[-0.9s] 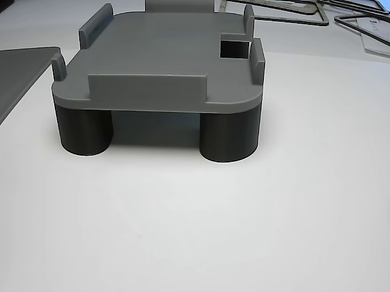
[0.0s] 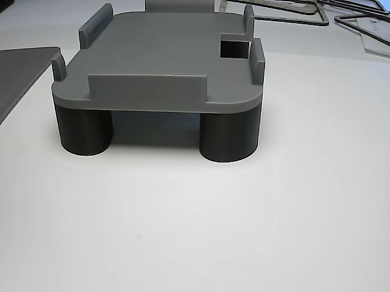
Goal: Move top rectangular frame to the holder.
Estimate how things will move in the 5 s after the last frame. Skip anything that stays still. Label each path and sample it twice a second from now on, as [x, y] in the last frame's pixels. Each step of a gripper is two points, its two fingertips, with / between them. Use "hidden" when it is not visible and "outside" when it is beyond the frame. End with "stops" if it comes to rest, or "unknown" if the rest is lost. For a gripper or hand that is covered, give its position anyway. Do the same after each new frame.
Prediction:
rounded rectangular frame: hidden hidden hidden hidden hidden hidden hidden hidden hidden [168, 5] [167, 17]
robot gripper: outside outside outside outside outside outside outside outside outside [90, 17]/[96, 14] [80, 29]/[94, 26]

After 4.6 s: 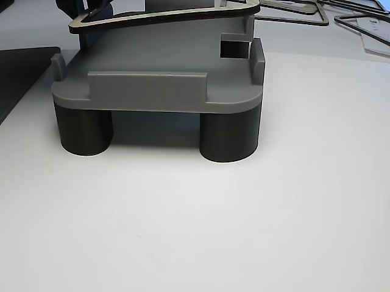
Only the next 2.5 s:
rounded rectangular frame: [168, 5] [166, 20] [165, 35] [164, 47] stops
robot gripper: [90, 17]/[96, 14] [77, 32]/[93, 29] [64, 48]/[90, 43] [54, 60]/[87, 55] outside outside

